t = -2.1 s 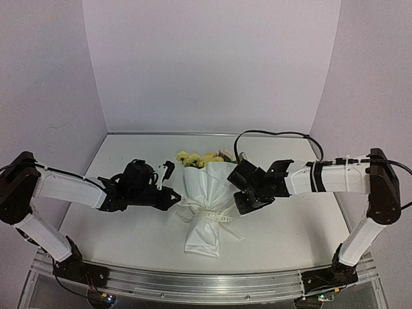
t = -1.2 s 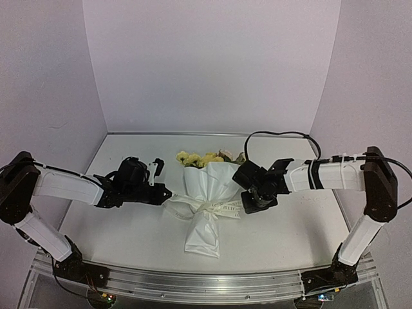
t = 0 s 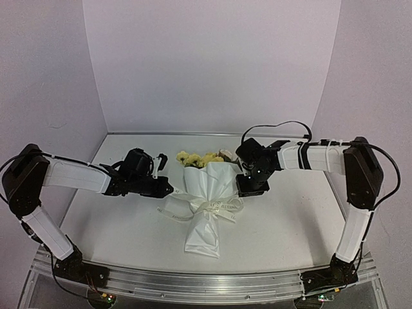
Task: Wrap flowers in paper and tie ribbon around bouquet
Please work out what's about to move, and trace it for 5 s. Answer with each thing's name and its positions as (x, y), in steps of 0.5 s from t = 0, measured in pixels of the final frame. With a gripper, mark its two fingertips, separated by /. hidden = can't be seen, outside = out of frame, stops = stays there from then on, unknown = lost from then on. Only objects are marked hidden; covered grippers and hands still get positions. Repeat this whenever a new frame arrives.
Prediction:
robot's left gripper: (172, 190)/(172, 190) (175, 188)/(175, 188) (175, 188)/(175, 188) (175, 189)/(177, 189) (175, 189)/(183, 189) (175, 192)/(183, 191) (180, 194)/(189, 194) (183, 189)/(191, 192) (178, 194)/(187, 194) (182, 202)/(190, 197) (186, 206)/(193, 201)
robot's right gripper: (240, 195)/(247, 195) (236, 206)/(246, 204) (223, 218)/(234, 217) (226, 220)/(229, 220) (232, 226)/(232, 226) (242, 229)/(242, 229) stops

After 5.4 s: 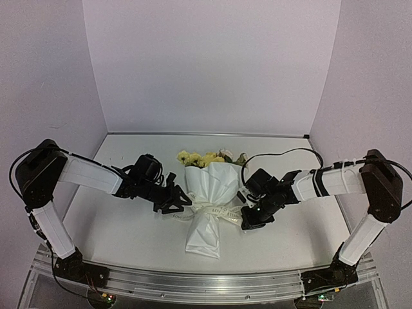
robot's left gripper: (184, 209)/(191, 203) (190, 206)/(190, 206) (180, 203)/(180, 203) (176, 205)/(176, 205) (177, 205)/(183, 203) (177, 209)/(186, 208) (185, 200)/(191, 204) (185, 205)/(190, 210) (190, 206)/(193, 210) (187, 205)/(188, 205) (182, 207)/(182, 207)
robot's right gripper: (243, 228)/(243, 228) (243, 227)/(243, 227) (245, 230)/(245, 230) (248, 231)/(248, 231) (252, 236)/(252, 236) (252, 236)/(252, 236) (252, 235)/(252, 235) (252, 235)/(252, 235) (251, 235)/(251, 235) (254, 235)/(254, 235) (254, 238)/(258, 236)

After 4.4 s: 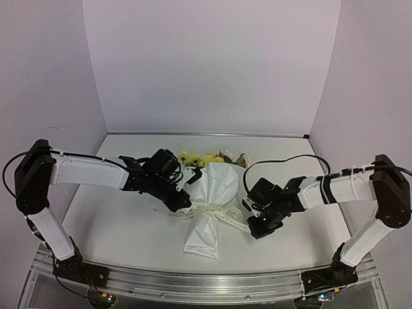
robot's left gripper: (189, 205)/(189, 205) (181, 207)/(181, 207) (182, 205)/(183, 206) (183, 205)/(183, 205) (183, 205)/(183, 205) (179, 204)/(179, 205) (170, 207)/(170, 208) (160, 205)/(160, 205) stops
robot's right gripper: (253, 234)/(253, 234) (256, 237)/(257, 237) (244, 223)/(256, 220) (237, 218)/(247, 217) (234, 213)/(243, 213) (239, 215)/(239, 215) (256, 211)/(256, 211) (268, 213)/(268, 213) (274, 214)/(274, 214) (275, 213)/(275, 213) (276, 211)/(276, 211)

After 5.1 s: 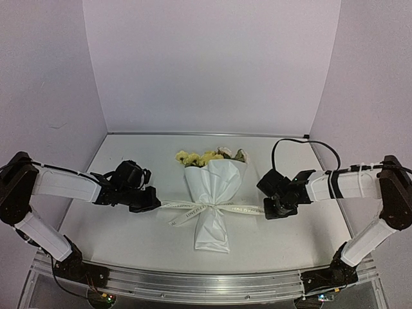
paper-wrapped flower bouquet: (212, 192) (212, 194) (211, 195) (211, 196) (210, 198) (208, 201) stops
cream printed ribbon: (209, 209) (209, 210) (209, 211) (209, 212) (207, 215) (207, 217) (207, 219) stops
robot's left gripper: (158, 204)/(158, 204) (158, 202)/(158, 202) (155, 204)/(155, 204) (154, 204)/(154, 204) (152, 207)/(153, 207) (150, 209)/(151, 209) (152, 206)/(152, 206) (152, 207)/(154, 206) (154, 198)/(166, 198) (181, 201)/(192, 204) (185, 208)/(196, 212)
robot's right gripper: (276, 211)/(276, 211) (278, 209)/(278, 209) (278, 212)/(278, 212) (278, 215)/(278, 215) (275, 222)/(275, 222) (269, 230)/(273, 229) (260, 234)/(278, 226) (237, 222)/(254, 215) (216, 220)/(231, 215) (215, 219)/(226, 216) (220, 215)/(221, 215)

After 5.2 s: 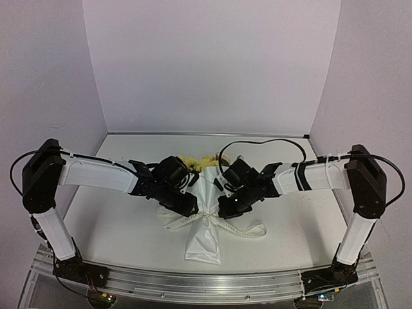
paper-wrapped flower bouquet: (207, 201) (208, 201) (208, 201) (208, 201) (208, 201) (208, 201) (208, 201) (209, 201) (213, 199) stops
robot's left gripper: (186, 208)/(197, 212) (190, 203)/(201, 211) (202, 207)/(208, 216) (203, 206)/(210, 216) (177, 215)/(185, 222) (179, 220)/(189, 227) (180, 221)/(189, 228) (183, 222)/(184, 222) (176, 223)/(176, 223) (173, 224)/(174, 224) (183, 193)/(194, 199)
robot's right gripper: (220, 215)/(220, 215) (222, 215)/(222, 215) (223, 217)/(223, 217) (222, 216)/(222, 216) (222, 216)/(222, 216) (222, 215)/(222, 215) (222, 215)/(222, 215) (224, 215)/(224, 215) (231, 216)/(231, 216) (236, 216)/(236, 216) (231, 218)/(231, 218)

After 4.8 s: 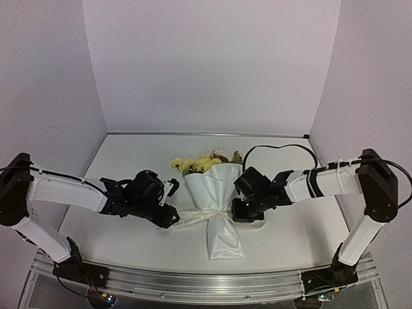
robot's left gripper: (168, 214)/(178, 219) (209, 198)/(219, 207) (211, 209)/(218, 218) (210, 211)/(216, 220) (210, 213)/(216, 221) (210, 214)/(215, 221) (208, 211)/(216, 222) (182, 182)/(196, 189) (167, 207)/(180, 209) (175, 213)/(187, 216) (183, 208)/(189, 210)
robot's right gripper: (234, 218)/(234, 218) (232, 222)/(232, 222) (231, 221)/(231, 221) (234, 216)/(234, 216) (243, 216)/(243, 216) (250, 215)/(250, 215) (249, 215)/(256, 215) (256, 220)/(268, 219) (257, 227)/(268, 226) (259, 229)/(270, 228) (260, 229)/(271, 228)

